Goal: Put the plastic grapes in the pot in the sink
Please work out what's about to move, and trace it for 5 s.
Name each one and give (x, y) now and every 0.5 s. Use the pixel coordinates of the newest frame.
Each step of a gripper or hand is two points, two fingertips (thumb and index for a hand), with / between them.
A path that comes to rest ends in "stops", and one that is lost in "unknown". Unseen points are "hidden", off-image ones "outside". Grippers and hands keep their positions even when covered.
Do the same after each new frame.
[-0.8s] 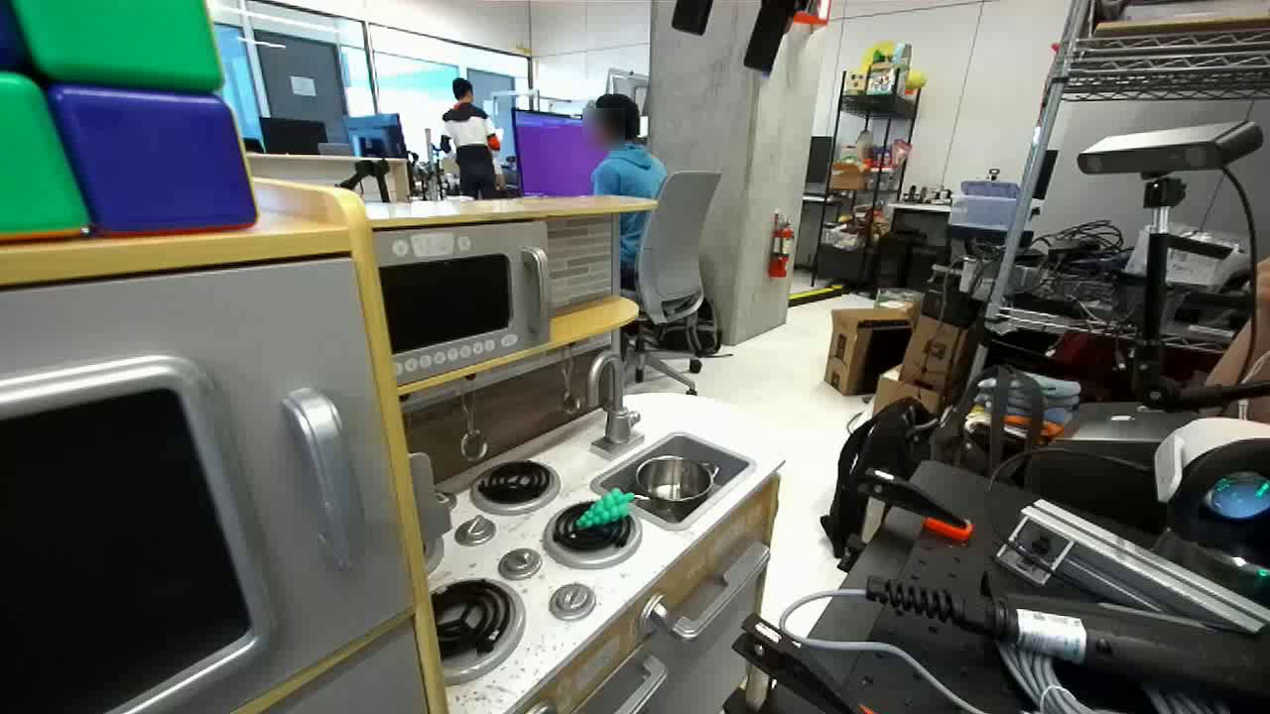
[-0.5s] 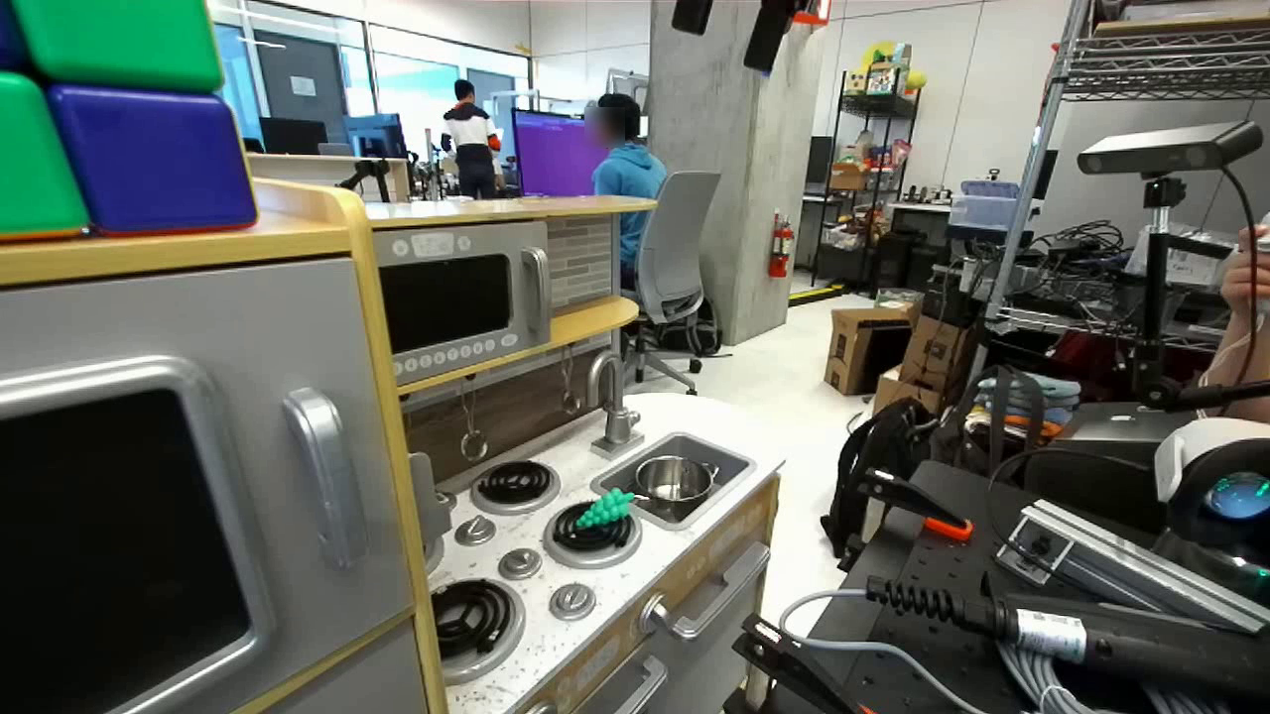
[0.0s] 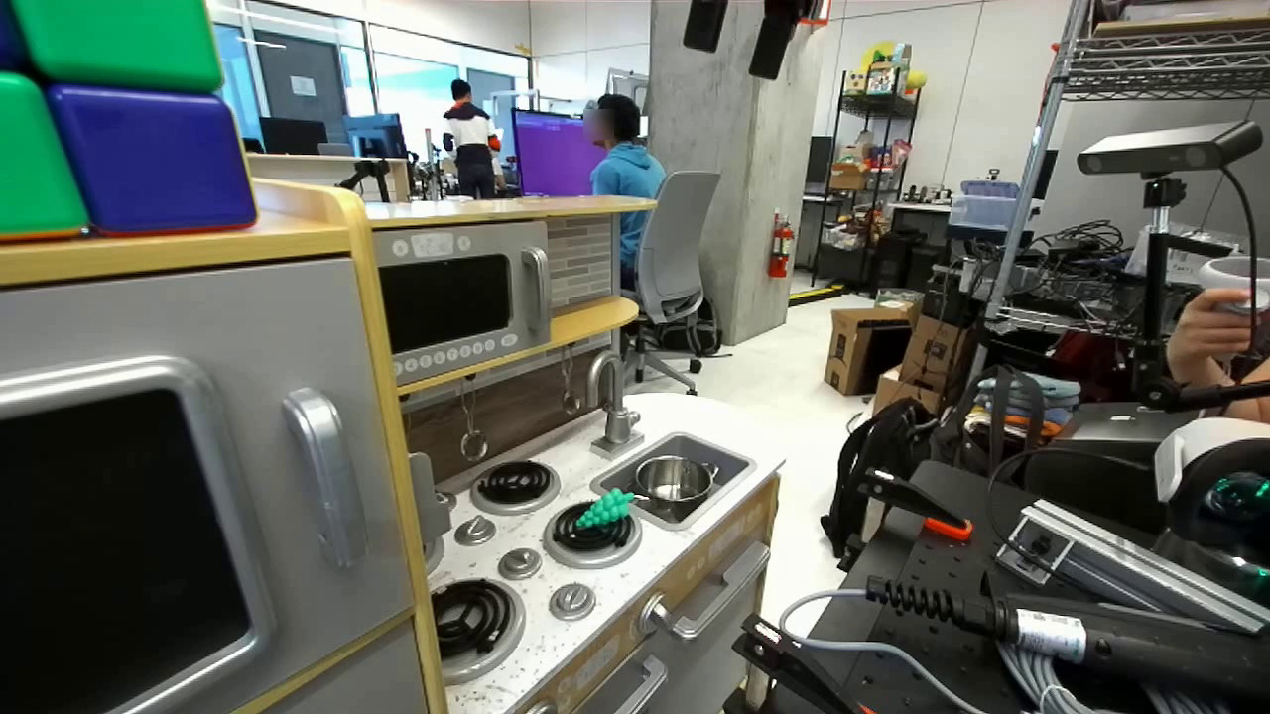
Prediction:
operator's hand: (1242, 298)/(1254, 319) (1159, 347)/(1154, 364) outside outside outside outside (1164, 408)/(1120, 404) (1208, 273)/(1190, 287) (1220, 303)/(1210, 326) (1213, 338)/(1194, 360) (1211, 363)/(1188, 382)
gripper: (764, 82)/(709, 62) (753, 177)/(741, 183) (713, 225)/(735, 231) (705, 241)/(736, 244) (650, 272)/(667, 297) (649, 354)/(654, 388) (634, 375)/(626, 410) (636, 380)/(631, 416) (653, 398)/(674, 430) (647, 408)/(676, 437) (629, 456)/(652, 491)

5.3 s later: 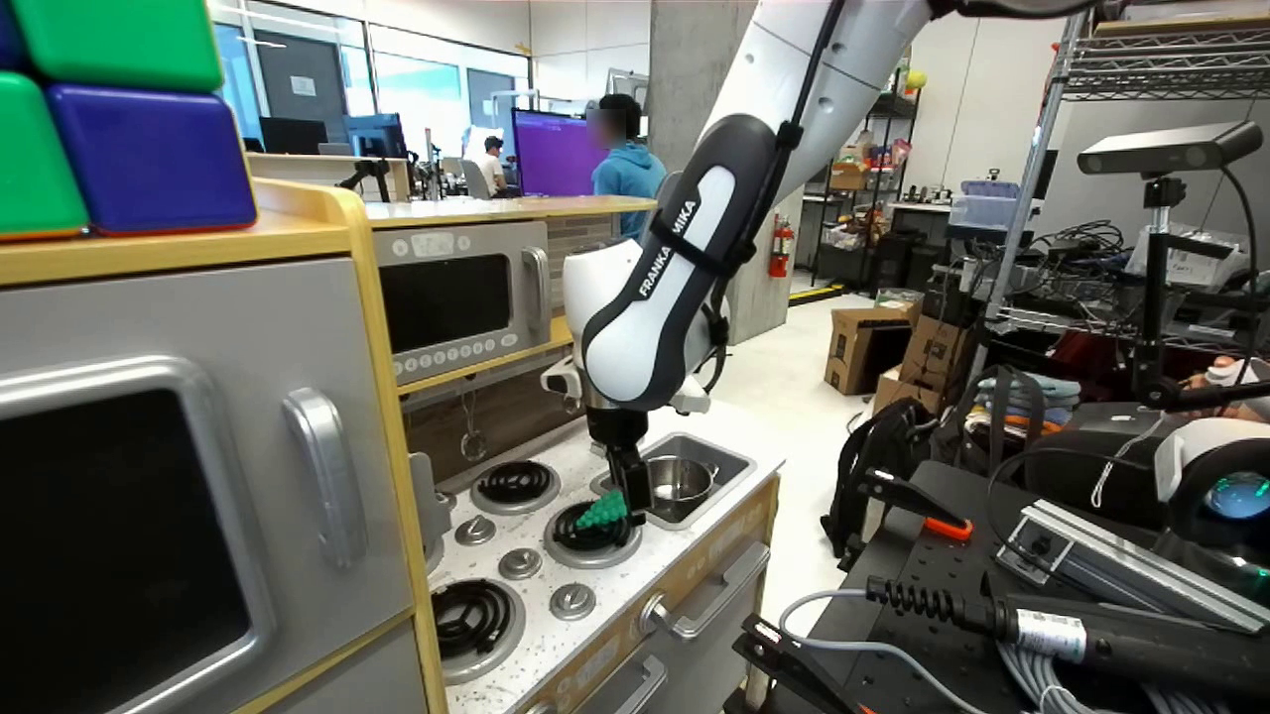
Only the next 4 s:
green plastic grapes: (607, 510) (607, 510) (607, 509) (607, 508) (666, 455) (683, 444) (681, 451) (677, 464) (677, 479)
operator's hand: (1215, 369)/(1193, 383) (1224, 373)/(1198, 383) (1211, 358)/(1186, 372) (1196, 342)/(1172, 360) (1168, 363)/(1145, 377) outside outside (1111, 436)/(1083, 442) (1179, 341)/(1146, 346)
gripper: (620, 482)/(637, 522) (601, 474)/(614, 516) (602, 483)/(615, 525) (614, 500)/(619, 520) (670, 451)/(669, 467) (702, 426)/(696, 439) (697, 459)/(687, 471) (688, 466)/(677, 479) (687, 464)/(669, 485)

